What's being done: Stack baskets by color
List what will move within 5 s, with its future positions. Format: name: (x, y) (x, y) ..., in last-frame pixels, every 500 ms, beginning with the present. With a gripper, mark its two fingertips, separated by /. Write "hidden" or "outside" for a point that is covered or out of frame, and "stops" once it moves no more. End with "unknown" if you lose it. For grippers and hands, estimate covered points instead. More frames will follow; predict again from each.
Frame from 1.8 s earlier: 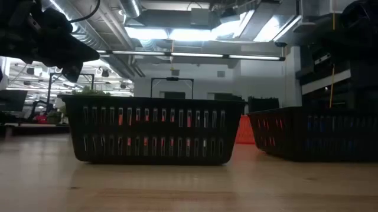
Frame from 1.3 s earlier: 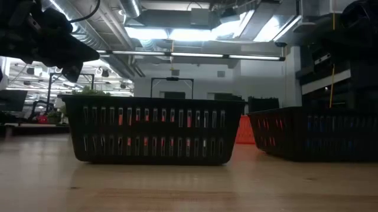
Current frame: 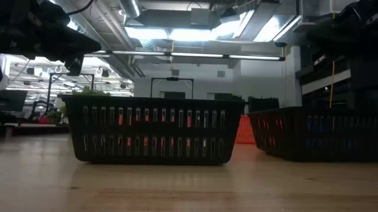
robot's left gripper: (101, 46)/(100, 45) (102, 48)/(102, 48) (104, 40)/(104, 39) (105, 37)/(105, 36) (105, 39)/(105, 38) (105, 38)/(105, 37) (105, 38)/(105, 38) (105, 48)/(105, 47) stops
robot's right gripper: (310, 35)/(309, 36) (305, 47)/(305, 48) (304, 32)/(303, 33) outside outside/(293, 6) (306, 40)/(306, 46) (311, 74)/(311, 74) (314, 96)/(309, 97) (312, 115)/(307, 115) (322, 137)/(315, 136) (318, 135)/(318, 135)

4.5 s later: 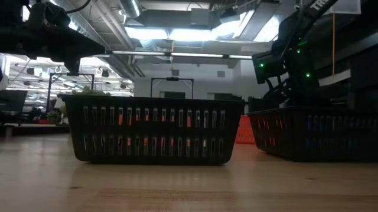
blue slotted basket: (332, 134) (332, 133) (331, 94) (229, 49) (225, 76) (235, 98) (239, 109) hidden hidden hidden hidden
robot's left gripper: (105, 50)/(105, 49) (105, 50)/(105, 49) (105, 51)/(105, 50) (105, 52)/(105, 51) (106, 54)/(105, 53) (105, 60)/(105, 59) stops
robot's right gripper: (322, 137)/(315, 136) (318, 135)/(318, 135) (318, 91)/(318, 91) (234, 49)/(234, 49) (227, 77)/(227, 77) (235, 94)/(235, 94) (239, 106)/(239, 106) (240, 111)/(238, 110) (250, 97)/(252, 97) (269, 90)/(271, 91) (305, 106)/(299, 109)

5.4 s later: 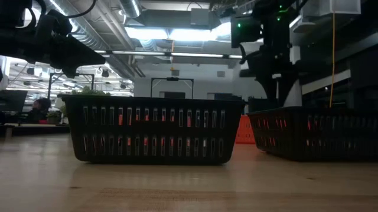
red slotted basket: (260, 130) (260, 130) (260, 129) (261, 126) (260, 128) (260, 129) (276, 111) (302, 82) (292, 83) (293, 93) (293, 103)
robot's right gripper: (281, 108)/(274, 108) (278, 114)/(270, 113) (282, 115)/(273, 115) (283, 129)/(274, 128) (280, 127)/(272, 127) (261, 128)/(260, 127) (279, 101)/(278, 101) (309, 79)/(308, 79) (289, 82)/(289, 82) (296, 107)/(296, 106) (294, 107)/(294, 106)

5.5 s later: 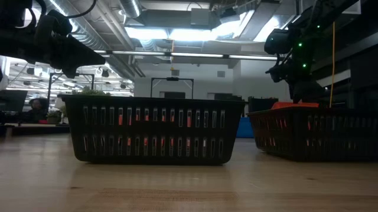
red slotted basket: (294, 113) (295, 113) (293, 114) (294, 114) (296, 114) (297, 116) (297, 122) stops
robot's right gripper: (295, 105)/(293, 101) (295, 110)/(293, 106) (292, 110)/(291, 108) (293, 108)/(293, 107) (295, 109)/(294, 108) (295, 114)/(294, 112) (293, 112)/(292, 110) (297, 111)/(295, 106) (302, 84)/(304, 87) outside outside

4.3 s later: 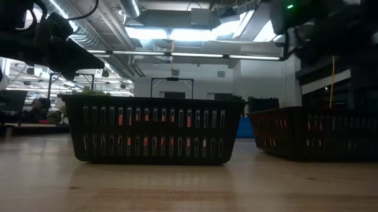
black slotted basket: (316, 134) (316, 134) (308, 133) stops
red slotted basket: (155, 130) (155, 130) (155, 130) (155, 130) (155, 130) (155, 130) (155, 130) (155, 130) (204, 130) (219, 130) (222, 130)
robot's left gripper: (104, 65)/(104, 64) (104, 65)/(104, 64) (104, 65)/(104, 64) (104, 65)/(104, 64) (105, 41)/(105, 40) (129, 49)/(128, 49) (158, 63)/(156, 61) (88, 100)/(85, 98) (185, 100)/(187, 98) (132, 100)/(132, 100) (112, 75)/(111, 75)
robot's right gripper: outside outside (357, 146)/(357, 146) (255, 113)/(255, 113) (240, 71)/(240, 71) (261, 66)/(261, 66) (316, 64)/(316, 64) (331, 78)/(331, 78) (323, 77)/(323, 77) (316, 77)/(318, 78) (296, 71)/(299, 74)

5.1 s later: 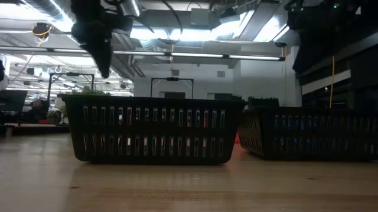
shallow blue slotted basket: (298, 132) (298, 132) (298, 132) (285, 117) (260, 88) (238, 66) (240, 82) (242, 98) (243, 111) (242, 115) hidden
robot's left gripper: (109, 76)/(108, 77) (111, 83)/(110, 84) (110, 83)/(110, 84) (113, 83)/(113, 83) (113, 82)/(113, 83) (111, 82)/(111, 84) (99, 97)/(98, 99) (108, 95)/(108, 97) stops
robot's right gripper: (296, 72)/(300, 75) (315, 96)/(318, 98) (318, 117)/(320, 115) (319, 138)/(321, 135) (304, 94)/(304, 94) (238, 68)/(238, 68) (243, 103)/(243, 103) (242, 109)/(242, 109) (238, 108)/(237, 107) (239, 108)/(237, 107) (260, 113)/(258, 111)

